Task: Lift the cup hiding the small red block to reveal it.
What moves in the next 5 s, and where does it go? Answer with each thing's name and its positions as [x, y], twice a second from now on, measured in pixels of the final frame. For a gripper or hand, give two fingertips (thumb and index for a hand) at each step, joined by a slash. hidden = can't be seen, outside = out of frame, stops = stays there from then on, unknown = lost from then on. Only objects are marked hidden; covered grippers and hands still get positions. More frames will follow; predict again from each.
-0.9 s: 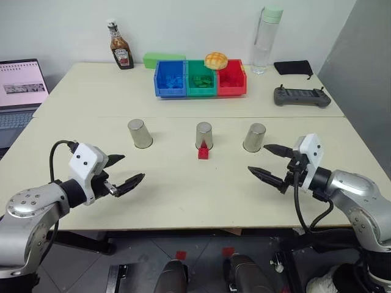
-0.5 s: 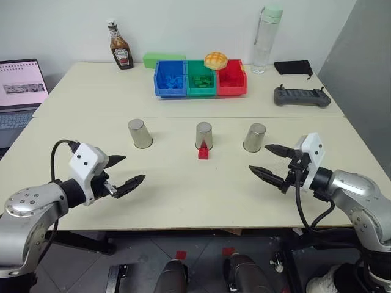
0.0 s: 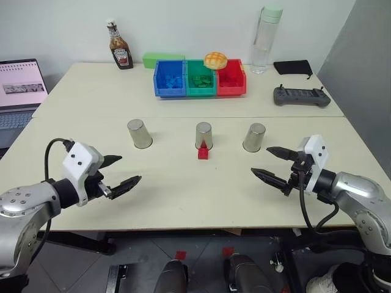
small red block: [203, 154] [203, 154] [203, 154] hidden hidden hidden hidden hidden hidden [247, 142] [245, 142]
steel cup: [204, 136] [204, 136] [204, 136] [204, 147] [220, 123] [245, 134] [250, 137] [250, 137] [249, 136] [262, 124] [277, 132]
steel cup: [254, 138] [254, 138] [254, 138] [254, 138] [231, 146] [203, 139] [197, 137] stops
left gripper: [122, 157]/[142, 177] [119, 154]/[138, 171] [124, 158]/[142, 176] [128, 159]/[145, 179] [131, 156]/[148, 175] [135, 157]/[152, 177] [146, 157]/[159, 180] [162, 160]/[171, 187] [165, 160]/[173, 188] [165, 159]/[173, 187] [168, 158]/[176, 185]
right gripper: [266, 149]/[250, 169] [266, 154]/[251, 175] [267, 154]/[252, 176] [266, 155]/[251, 176] [265, 153]/[250, 174] [258, 151]/[244, 173] [265, 141]/[245, 155] [264, 132]/[246, 141] [256, 129]/[241, 136] [267, 118]/[252, 123] [280, 125]/[266, 131]
hand on the left: outside outside [211, 136]/[191, 133] [212, 151]/[193, 150] [228, 129]/[210, 127] [258, 135]/[232, 133] outside outside outside outside outside
hand on the right: outside outside outside [290, 124]/[287, 134] [239, 137]/[229, 147] [198, 130]/[180, 135] [340, 112]/[333, 118] outside outside outside outside

